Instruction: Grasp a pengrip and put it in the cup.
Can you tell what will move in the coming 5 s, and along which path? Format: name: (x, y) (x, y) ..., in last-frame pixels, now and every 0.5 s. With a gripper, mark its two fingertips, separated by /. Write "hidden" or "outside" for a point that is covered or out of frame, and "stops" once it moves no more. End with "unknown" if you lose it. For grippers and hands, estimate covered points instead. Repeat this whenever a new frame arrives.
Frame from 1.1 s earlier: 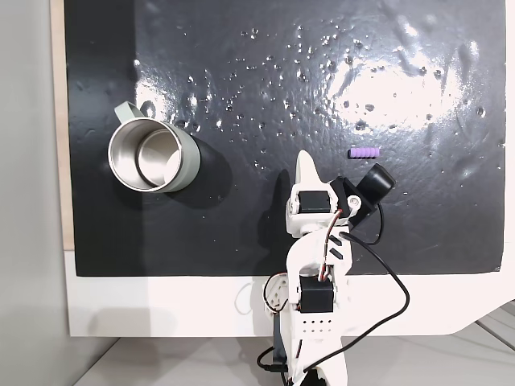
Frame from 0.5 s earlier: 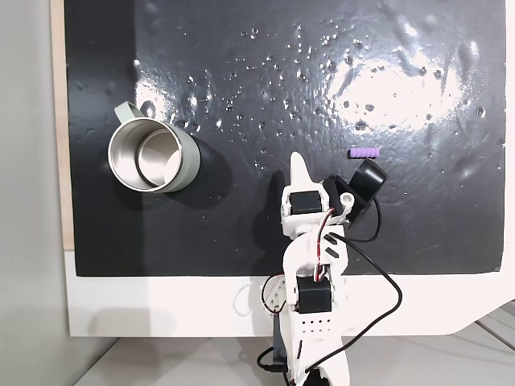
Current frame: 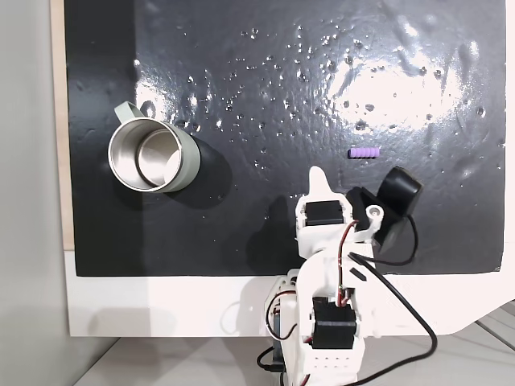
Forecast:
gripper: (320, 170)/(320, 170) (369, 183)/(373, 158) (372, 184)/(375, 145) (380, 183)/(379, 146) (375, 171)/(372, 137) (370, 163)/(367, 134) (363, 159)/(360, 143) (362, 159)/(362, 158) (370, 155)/(369, 154) (380, 151)/(380, 150) (296, 142)/(296, 141)

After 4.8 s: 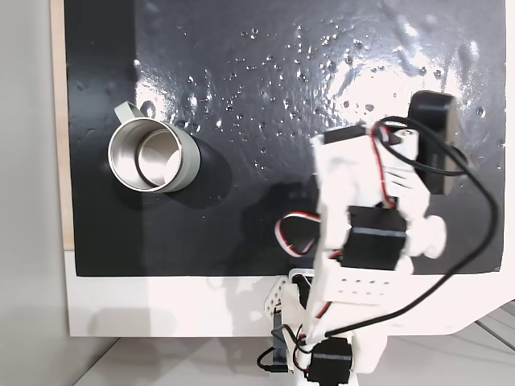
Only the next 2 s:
gripper: (341, 144)/(340, 143) (230, 122)/(229, 121) (150, 149)/(149, 148) (141, 158)/(102, 132) (146, 160)/(95, 127)

